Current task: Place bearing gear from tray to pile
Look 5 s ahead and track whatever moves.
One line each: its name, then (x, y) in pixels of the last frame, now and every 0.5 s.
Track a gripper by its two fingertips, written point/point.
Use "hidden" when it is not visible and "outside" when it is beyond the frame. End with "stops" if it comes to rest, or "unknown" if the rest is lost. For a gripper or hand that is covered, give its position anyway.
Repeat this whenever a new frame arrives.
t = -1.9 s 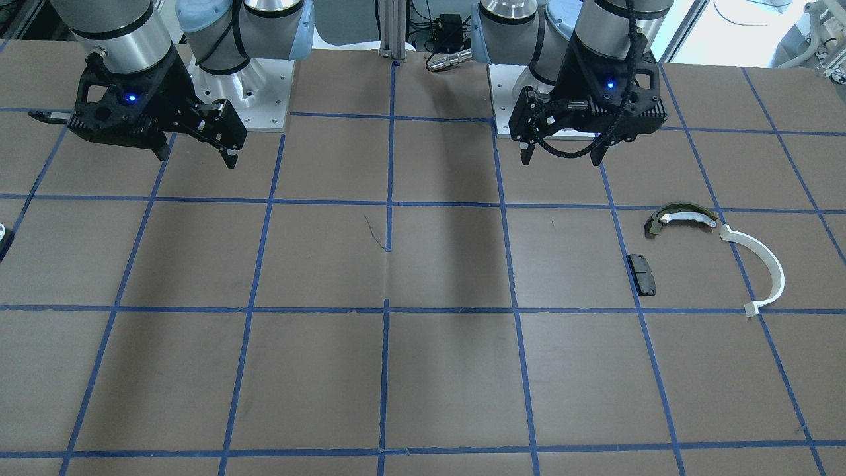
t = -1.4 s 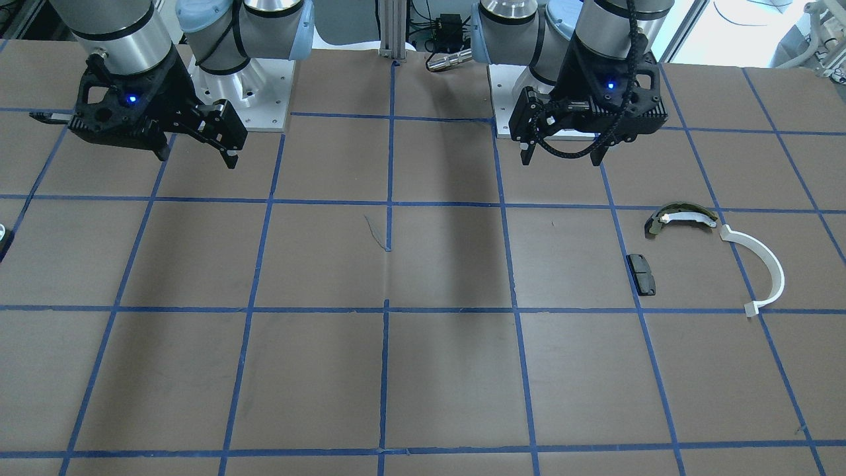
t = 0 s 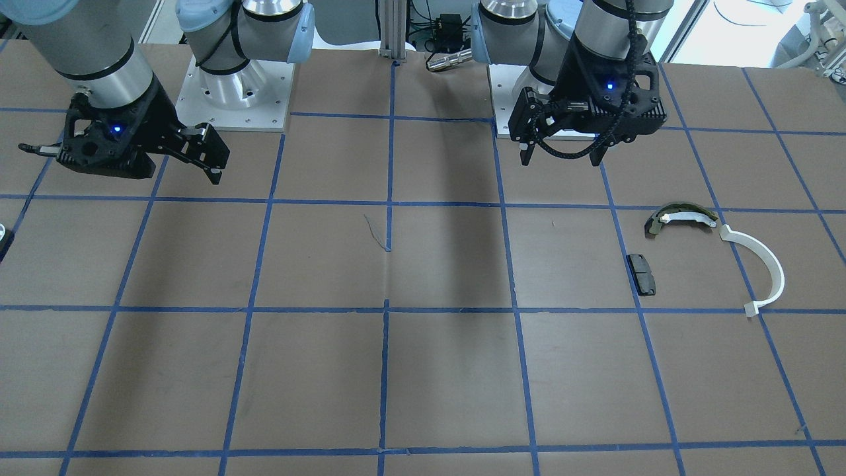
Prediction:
robot's right gripper: (213, 180)/(152, 174) (133, 187)/(70, 192) (43, 199)/outside outside outside outside outside outside outside outside outside

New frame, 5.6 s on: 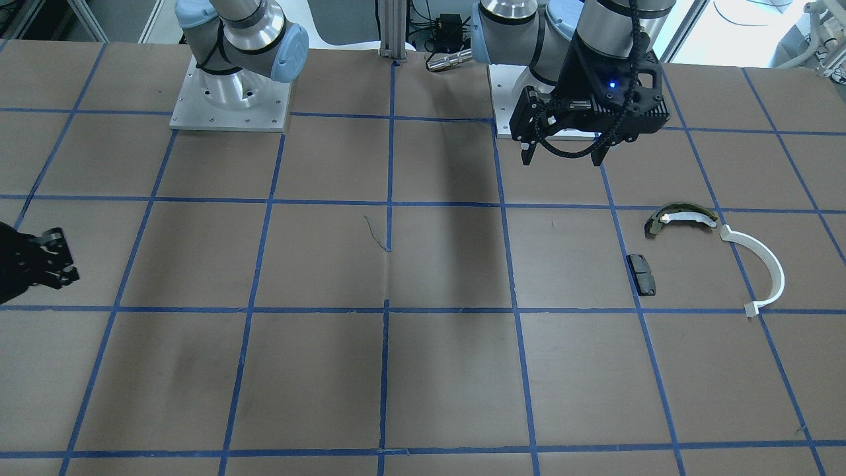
robot's left gripper: (591, 163)/(527, 162) (591, 163)/(527, 162) (591, 163)/(527, 162) (591, 163)/(527, 162) (590, 164)/(527, 163) (590, 165)/(526, 164) (582, 174)/(520, 174) (516, 212)/(459, 213) (451, 245)/(402, 246) (442, 251)/(400, 251) (437, 255)/(399, 255)
robot's right gripper: (73, 274)/(59, 281) (223, 277)/(209, 282) (344, 273)/(331, 275) (403, 262)/(391, 263) (428, 250)/(405, 254) (419, 269)/(372, 276) (307, 288)/(255, 291) (153, 274)/(97, 273) (33, 251)/outside outside outside

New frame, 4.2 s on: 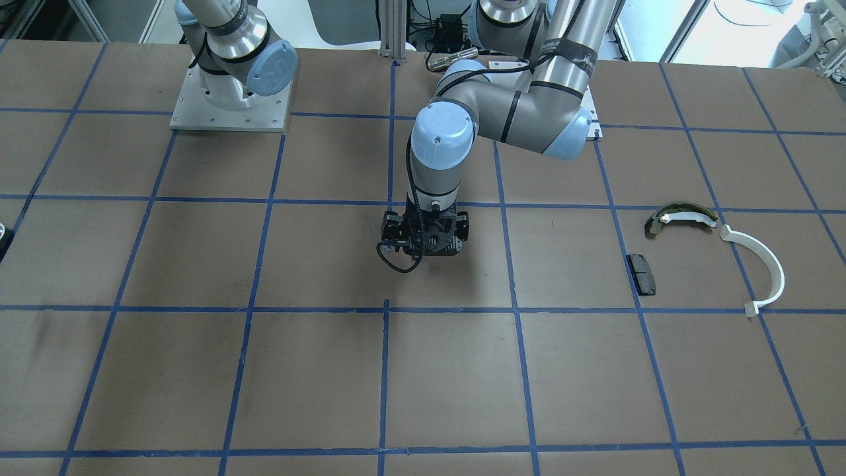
robot's left gripper: (444, 249)/(399, 249) (441, 253)/(401, 252) (435, 257)/(398, 256) (423, 258)/(409, 258) (441, 264)/(427, 263) (532, 271)/(517, 272) (616, 270)/(602, 271) (672, 266)/(658, 266) (702, 270)/(683, 271) (716, 266)/(671, 268) (681, 246)/(630, 253)
robot's right gripper: outside outside outside outside outside outside outside outside (42, 304)/(26, 305) (187, 319)/(173, 317) (336, 302)/(322, 299)

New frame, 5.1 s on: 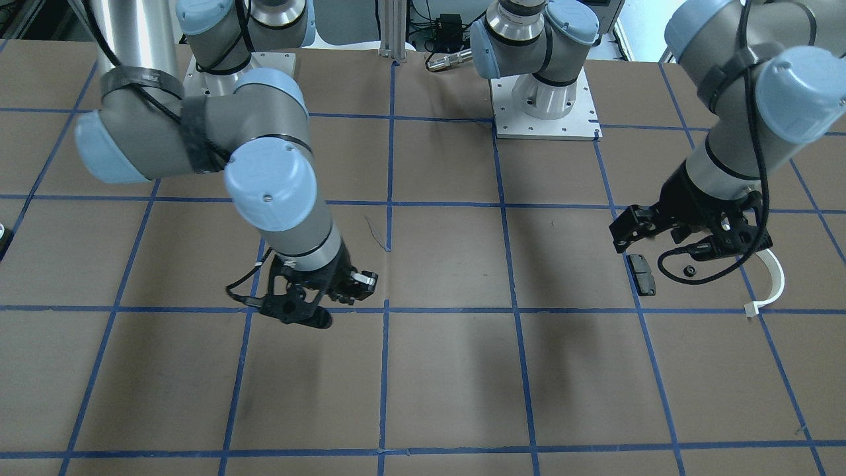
robot's left gripper: (672, 240)/(619, 249) (603, 187)/(543, 194) (594, 176)/(533, 180) (595, 181)/(532, 180) (593, 185)/(531, 183) (555, 196)/(495, 194) (460, 236)/(407, 236) (433, 252)/(386, 255) (430, 262)/(385, 264) (429, 266)/(387, 267) (412, 266)/(394, 266)
robot's right gripper: (350, 297)/(337, 294) (406, 274)/(394, 272) (407, 262)/(396, 260) (421, 262)/(391, 258) (397, 265)/(350, 257) (315, 234)/(262, 225) (270, 205)/(210, 199) (235, 191)/(174, 185) (231, 180)/(169, 172) stops

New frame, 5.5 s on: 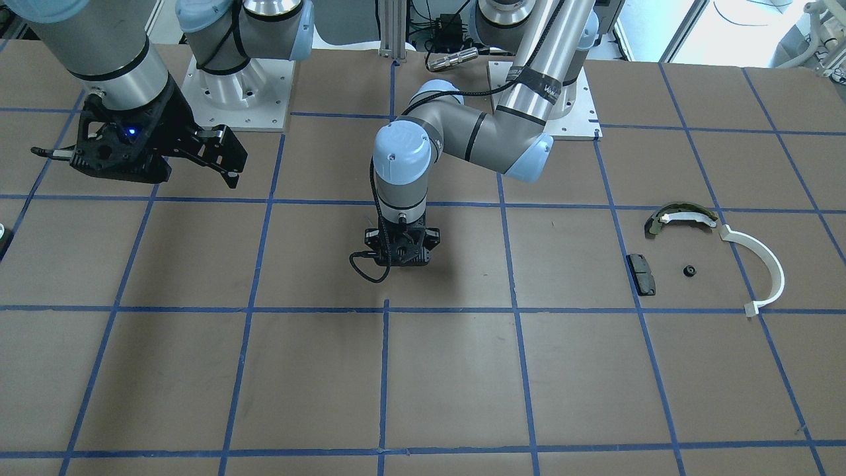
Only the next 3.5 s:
robot's left gripper: (408, 263)/(396, 263) (452, 273)/(439, 273) (566, 280)/(553, 282) (652, 268)/(640, 268) (687, 265)/(675, 265) (696, 265)/(670, 265) (718, 260)/(669, 260) (668, 213)/(609, 220)
robot's right gripper: (233, 183)/(172, 176) (233, 182)/(171, 175) (232, 183)/(170, 176) (225, 173)/(161, 167) (205, 167)/(138, 158) (215, 161)/(149, 153) (224, 157)/(159, 149) (223, 152)/(157, 144)

